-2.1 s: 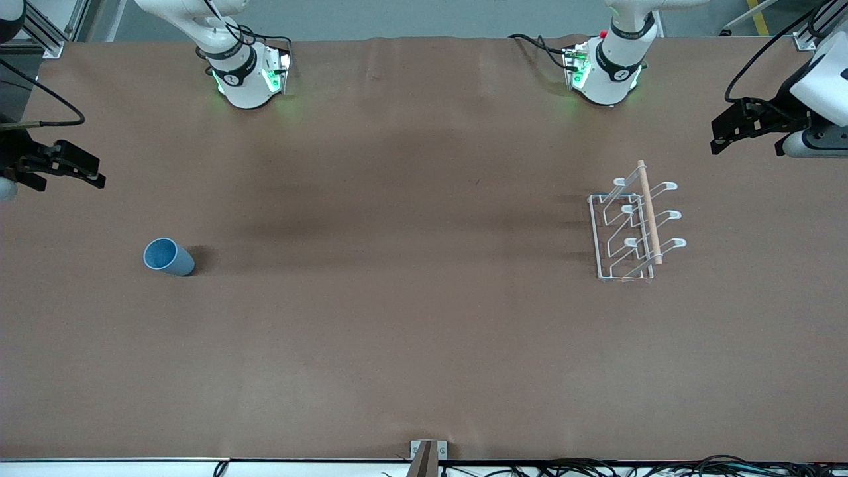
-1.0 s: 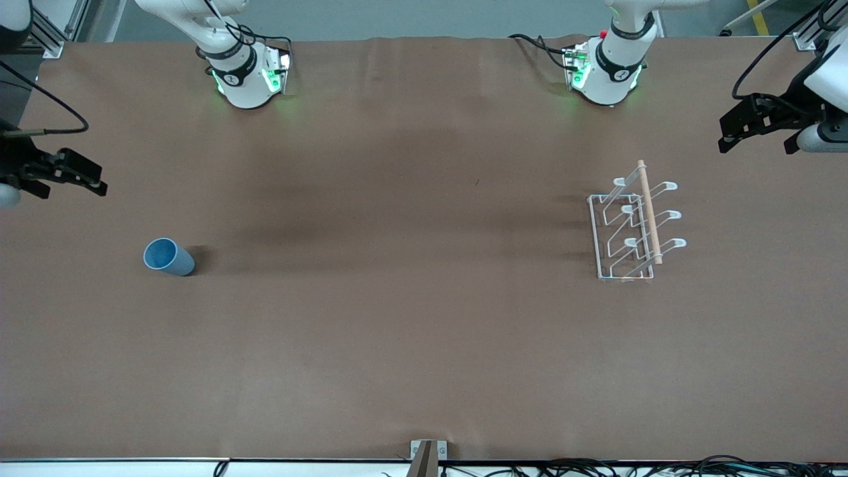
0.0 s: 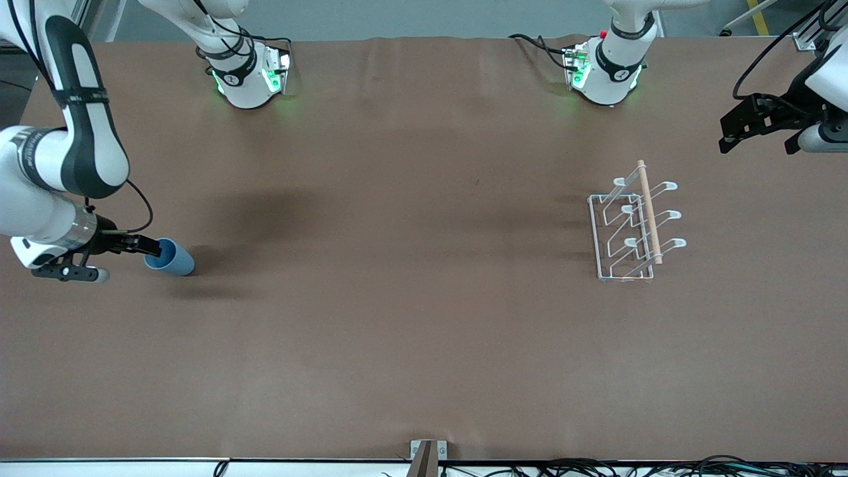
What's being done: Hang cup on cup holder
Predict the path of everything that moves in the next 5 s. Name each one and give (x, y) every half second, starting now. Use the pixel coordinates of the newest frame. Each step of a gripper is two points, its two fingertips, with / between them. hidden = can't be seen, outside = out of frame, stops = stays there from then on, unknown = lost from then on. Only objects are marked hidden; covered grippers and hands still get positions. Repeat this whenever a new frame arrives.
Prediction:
blue plastic cup: (168, 257) (168, 257) (168, 257) (168, 257) (171, 258) (193, 250) (277, 235) (339, 215) (363, 199) (369, 188) (370, 186)
robot's left gripper: (723, 152)/(783, 154) (724, 152)/(783, 154) (724, 152)/(783, 154) (724, 152)/(783, 154) (724, 152)/(783, 154) (723, 152)/(782, 154) (718, 151)/(777, 154) (612, 133)/(668, 149) (468, 118)/(511, 149) (385, 130)/(420, 166) (359, 156)/(390, 189)
robot's right gripper: (120, 249)/(157, 252) (130, 250)/(164, 253) (132, 250)/(165, 253) (149, 252)/(163, 253) (152, 257)/(154, 257) (172, 252)/(174, 251) (263, 235)/(265, 235) (332, 215)/(333, 215) (356, 193)/(357, 193) (360, 187)/(360, 186) (360, 184)/(360, 184)

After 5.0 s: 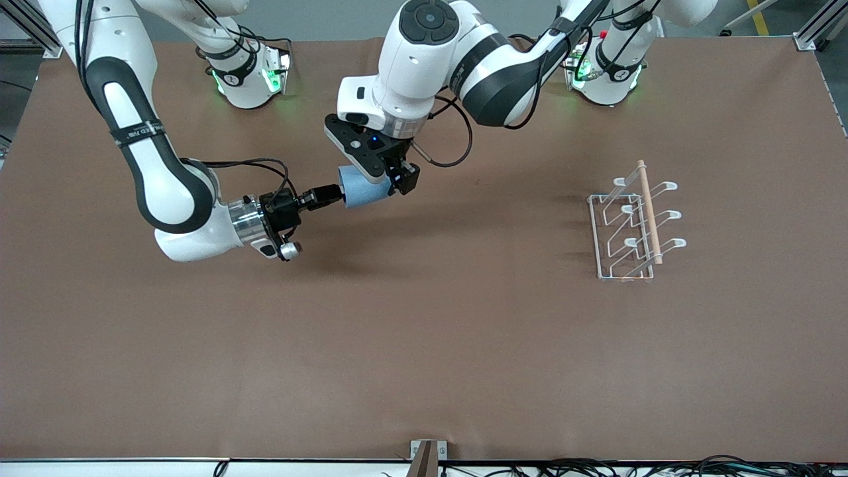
blue plastic cup: (370, 186) (370, 186) (369, 187) (376, 192) (460, 207) (553, 203) (599, 211) (620, 226) (635, 229) stops
robot's left gripper: (359, 156)/(390, 189) (361, 163)/(387, 197) (364, 172)/(381, 201) (377, 176)/(394, 204) (460, 191)/(481, 216) (573, 185)/(595, 210) (610, 199)/(628, 224) (628, 213)/(639, 243) (644, 215)/(655, 244) stops
robot's right gripper: (360, 184)/(360, 184) (360, 184)/(360, 184) (360, 186)/(360, 185) (350, 193)/(352, 190) (277, 221)/(287, 218) (192, 244)/(220, 235) (126, 258)/(167, 248) (76, 221)/(125, 225) (60, 180)/(111, 189) (74, 169)/(126, 179) (62, 167)/(114, 175)

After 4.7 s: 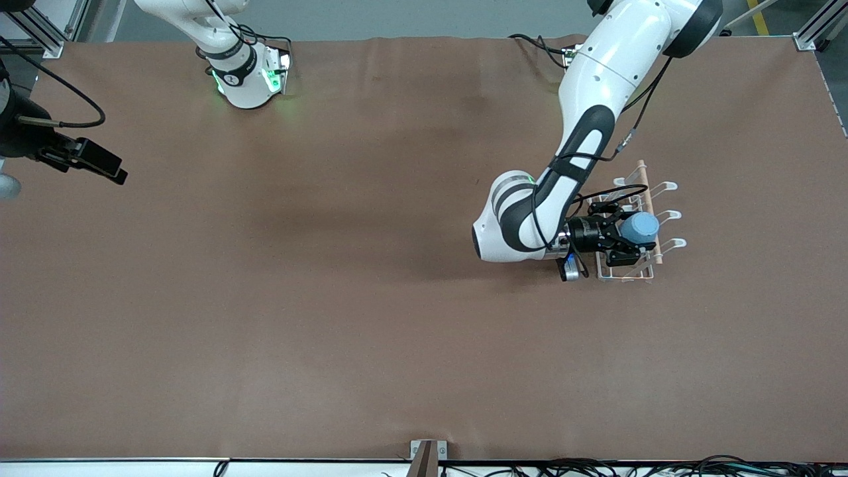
blue plastic cup: (636, 231) (635, 233) (628, 245) (622, 252) stops
robot's left gripper: (641, 217)/(654, 245) (640, 220)/(653, 247) (633, 216)/(650, 248) (608, 212)/(642, 231) (598, 215)/(647, 220) (672, 202)/(731, 195) (718, 182)/(776, 172) (733, 175)/(791, 169) (728, 153)/(783, 149) (717, 147)/(773, 146) (709, 146)/(766, 146)
robot's right gripper: (71, 167)/(122, 178) (46, 164)/(99, 173) (35, 172)/(91, 175) (30, 181)/(87, 183) (14, 180)/(71, 184) (24, 192)/(79, 195) (33, 201)/(87, 204) stops

